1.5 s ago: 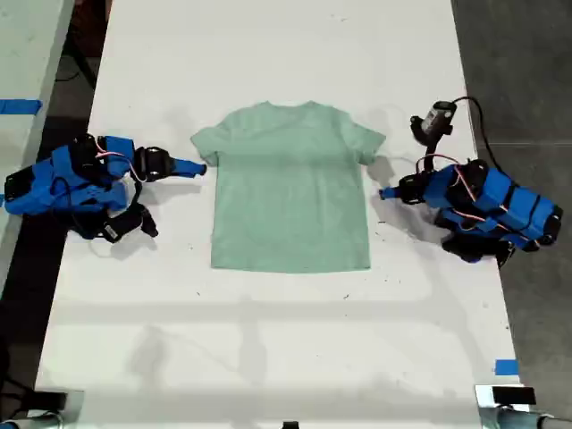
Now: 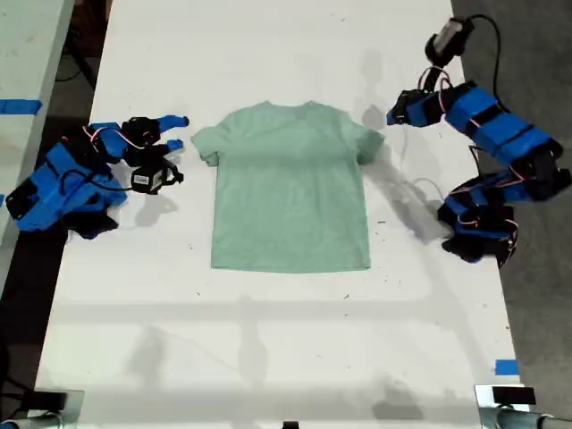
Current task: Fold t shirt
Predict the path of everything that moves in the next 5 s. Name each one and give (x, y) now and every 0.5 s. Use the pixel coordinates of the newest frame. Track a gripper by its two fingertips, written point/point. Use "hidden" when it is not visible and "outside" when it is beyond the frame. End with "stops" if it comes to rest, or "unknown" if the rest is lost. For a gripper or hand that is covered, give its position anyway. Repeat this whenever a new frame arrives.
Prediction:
robot's left gripper: (186, 143)/(190, 131) (199, 174)/(208, 159) (199, 176)/(208, 161) (199, 176)/(208, 161) (199, 176)/(208, 161) (199, 176)/(208, 161) (199, 184)/(212, 166) (199, 163)/(200, 162) (200, 139)/(200, 139) (199, 138)/(199, 138) (199, 146)/(201, 144)
robot's right gripper: (395, 117)/(395, 117) (390, 135)/(371, 126) (388, 145)/(375, 137) (386, 129)/(384, 128) (325, 132)/(323, 132) (350, 110)/(335, 107) (395, 173)/(394, 173) (394, 182)/(392, 181) (394, 188)/(393, 187) (394, 191)/(393, 191) (394, 194)/(393, 193)

